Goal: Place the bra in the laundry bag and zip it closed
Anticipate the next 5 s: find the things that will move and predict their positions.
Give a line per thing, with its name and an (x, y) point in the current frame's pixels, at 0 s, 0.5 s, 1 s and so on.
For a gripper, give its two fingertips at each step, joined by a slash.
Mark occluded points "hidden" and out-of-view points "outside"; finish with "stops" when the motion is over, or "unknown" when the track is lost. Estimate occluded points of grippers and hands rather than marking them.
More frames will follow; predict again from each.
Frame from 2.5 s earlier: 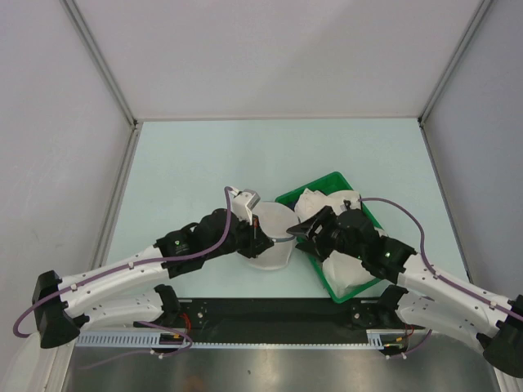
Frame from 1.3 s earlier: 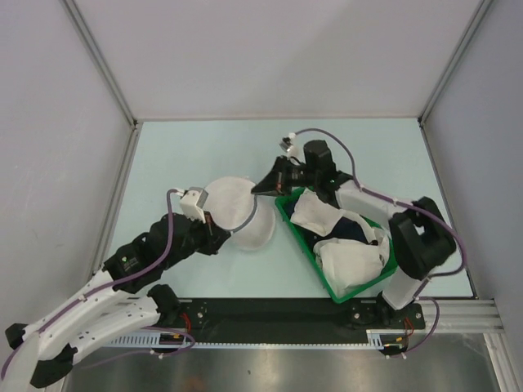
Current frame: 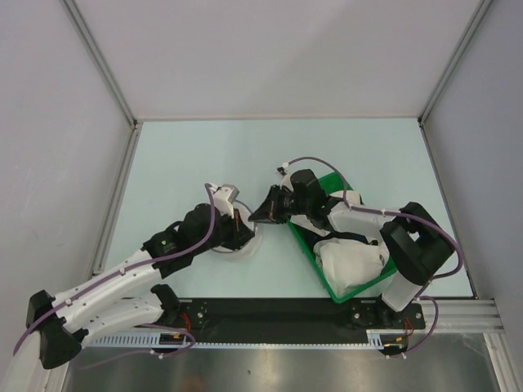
round white mesh laundry bag: (234, 229) (242, 214) (247, 219) (256, 222) (252, 221) (250, 219) (249, 220) (249, 220) stops
robot's left gripper: (253, 233)/(253, 233) (229, 237)/(229, 237) (260, 251)/(266, 252) (260, 236)/(268, 238) (258, 230)/(269, 233) (255, 221)/(267, 223) (258, 217)/(263, 217) (258, 218)/(258, 218) (258, 228)/(258, 228) (250, 235)/(250, 235) (258, 233)/(258, 233)
robot's right gripper: (250, 218)/(250, 218) (259, 200)/(259, 200) (265, 217)/(265, 217) (268, 217)/(268, 217) (262, 215)/(262, 215) (258, 213)/(258, 213) (258, 211)/(258, 211) (257, 212)/(257, 212) (259, 213)/(259, 213) (255, 203)/(255, 203) (258, 192)/(270, 201)

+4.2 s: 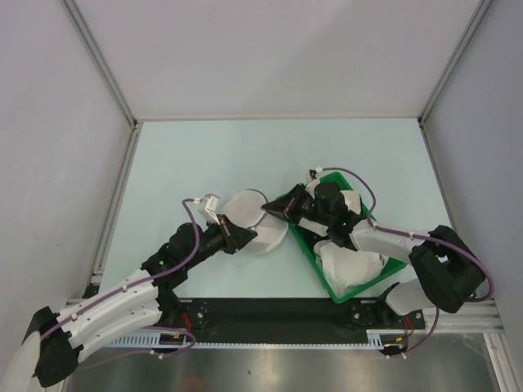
round white mesh laundry bag: (254, 221) (252, 223) (249, 224) (245, 226) (240, 227) (236, 228) (232, 229) (236, 221) (241, 212) (244, 206) (246, 204)
robot's left gripper: (256, 233)/(256, 233) (248, 234)/(248, 234) (264, 231)/(264, 231) (266, 232)/(266, 232) (235, 227)/(235, 227) (235, 227)/(235, 227) (249, 229)/(249, 229) (248, 232)/(248, 232) (220, 229)/(220, 229) (210, 226)/(210, 226) (241, 241)/(254, 243)
robot's right gripper: (264, 206)/(264, 206) (248, 199)/(250, 201) (275, 204)/(288, 215) (263, 219)/(267, 224) (265, 202)/(265, 202) (246, 186)/(251, 190) (255, 213)/(267, 223) (247, 218)/(248, 219) (257, 201)/(257, 201) (258, 190)/(258, 190) (260, 193)/(260, 193)

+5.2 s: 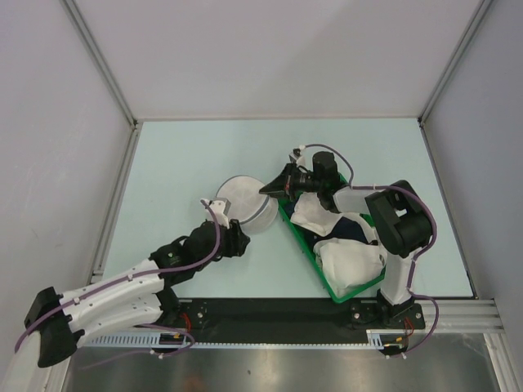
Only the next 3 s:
robot's left gripper: (236, 237)/(249, 238) (237, 226)/(241, 226) (245, 225)/(245, 225) (247, 227)/(247, 227) (224, 219)/(224, 219) (203, 218)/(229, 212) (251, 232)/(268, 244)
robot's right gripper: (261, 192)/(261, 192) (260, 192)/(260, 192) (264, 196)/(274, 203) (266, 218)/(271, 221) (259, 193)/(259, 193) (267, 181)/(288, 184) (278, 218)/(303, 210)

